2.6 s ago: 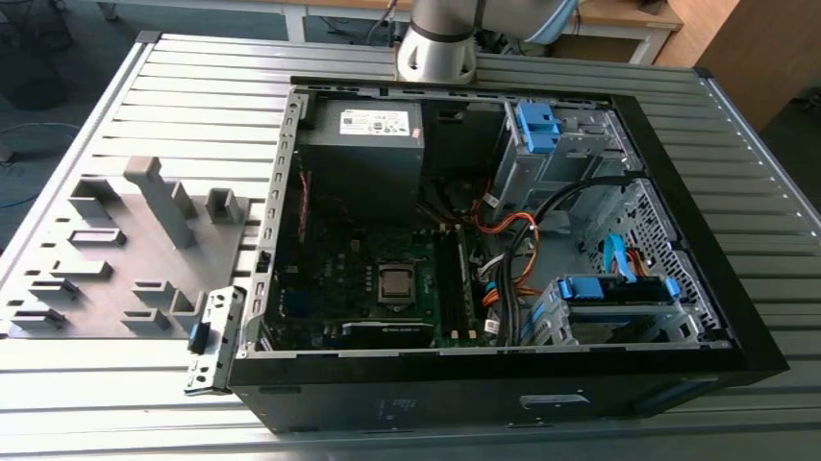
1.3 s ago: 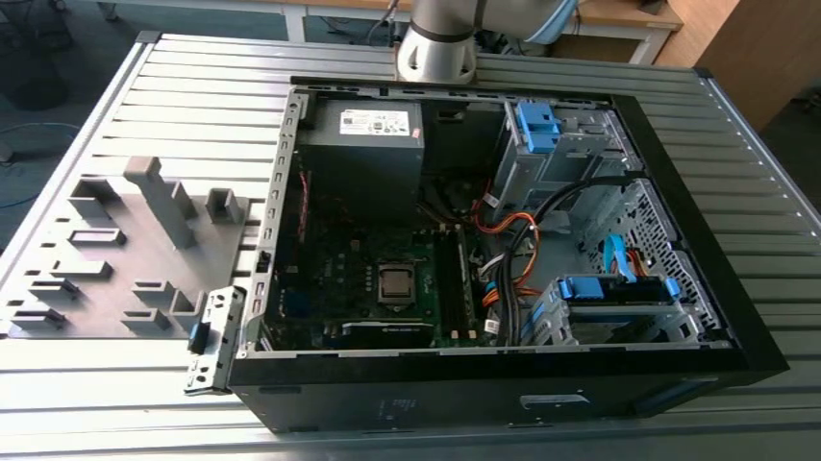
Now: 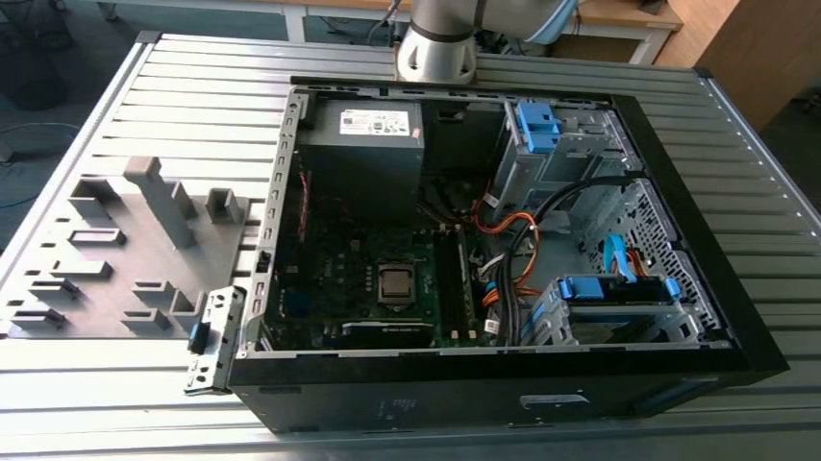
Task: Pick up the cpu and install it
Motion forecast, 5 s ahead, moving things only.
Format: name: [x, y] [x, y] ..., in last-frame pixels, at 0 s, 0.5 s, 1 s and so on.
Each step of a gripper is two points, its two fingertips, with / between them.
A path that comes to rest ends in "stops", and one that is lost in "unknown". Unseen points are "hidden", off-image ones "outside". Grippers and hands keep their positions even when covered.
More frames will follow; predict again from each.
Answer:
gripper: outside outside outside outside outside [458, 7]/[458, 7] [456, 23]/[455, 23] [454, 35]/[453, 35] stops

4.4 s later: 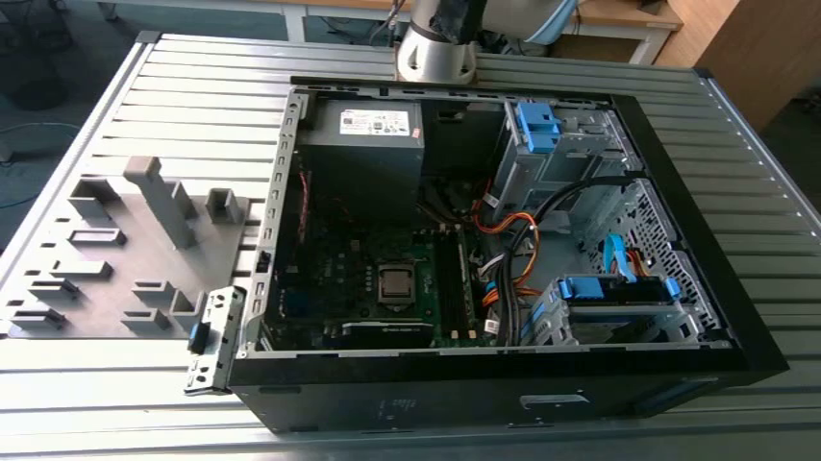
gripper: [454, 35]/[453, 35] [454, 35]/[453, 35] [454, 43]/[453, 43] [454, 52]/[453, 52] [453, 58]/[453, 59] [453, 63]/[452, 63] [452, 67]/[452, 67] [452, 70]/[451, 70] stops

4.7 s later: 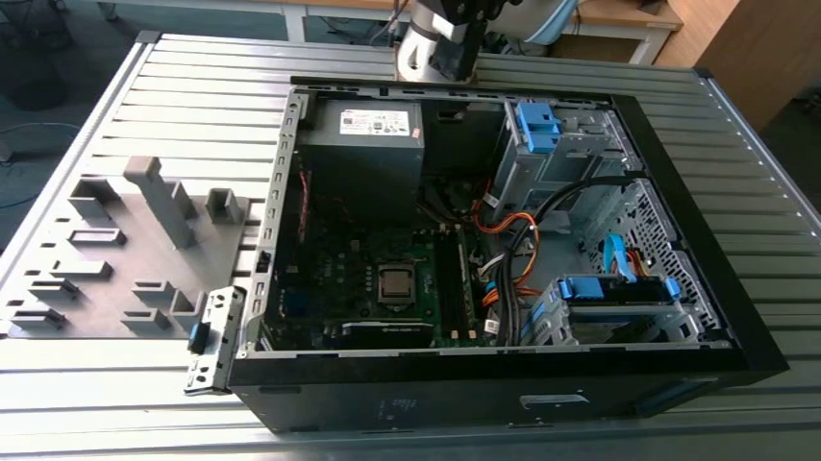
gripper: [452, 71]/[451, 72] [451, 77]/[450, 78] [449, 84]/[449, 84] [449, 85]/[449, 86] [449, 86]/[449, 86] [449, 86]/[449, 86] [450, 88]/[449, 89] [451, 94]/[450, 94] stops

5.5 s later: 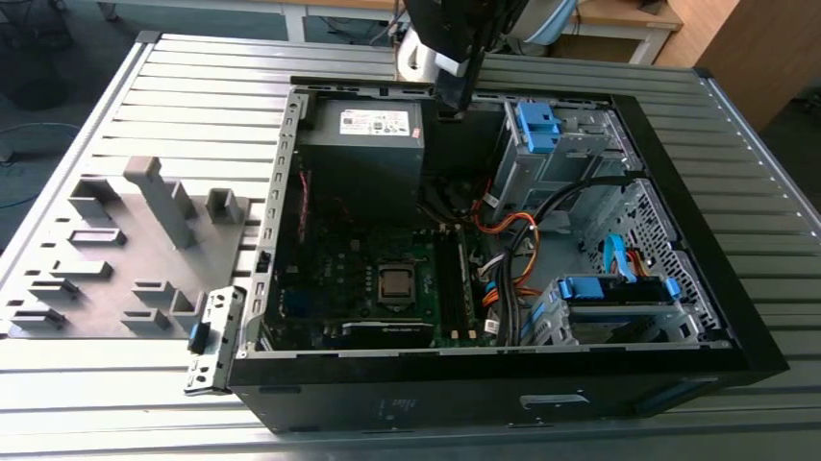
gripper: [452, 100]/[451, 100] [452, 100]/[451, 101] [450, 108]/[450, 109] [448, 119]/[448, 119] [447, 129]/[446, 129] [445, 138]/[444, 138] [443, 146]/[443, 146] [442, 154]/[441, 154] [440, 163]/[439, 163] [438, 171]/[438, 171] [437, 178]/[437, 179]

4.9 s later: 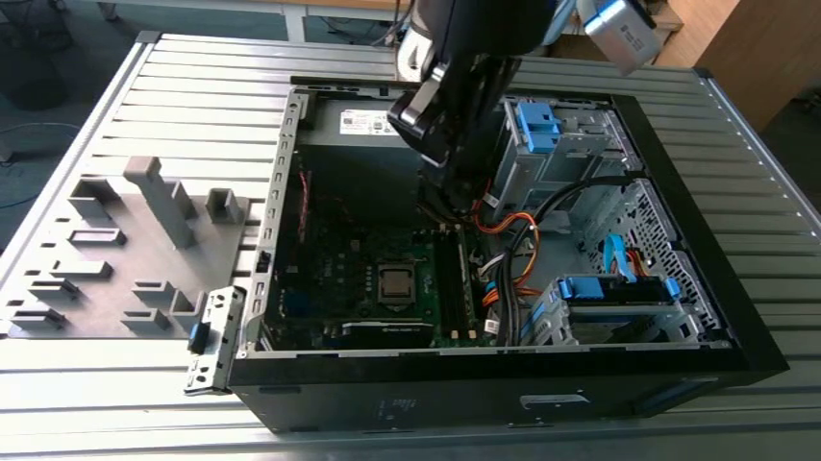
gripper: [437, 177]/[437, 177] [436, 184]/[436, 184] [436, 188]/[436, 189] [437, 193]/[437, 193] [437, 197]/[437, 197] [438, 201]/[438, 201] [439, 205]/[439, 205] stops

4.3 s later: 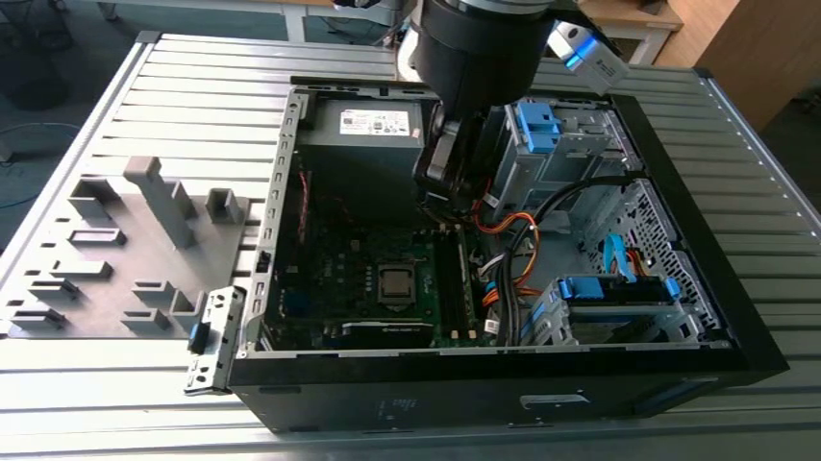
gripper: [439, 206]/[439, 207] [439, 207]/[439, 207] [440, 210]/[439, 210] [440, 214]/[440, 214] [439, 218]/[439, 218] [439, 219]/[439, 220] [438, 219]/[438, 219] [437, 218]/[437, 219] [436, 218]/[436, 219] [426, 215]/[426, 216] [423, 215]/[423, 215]

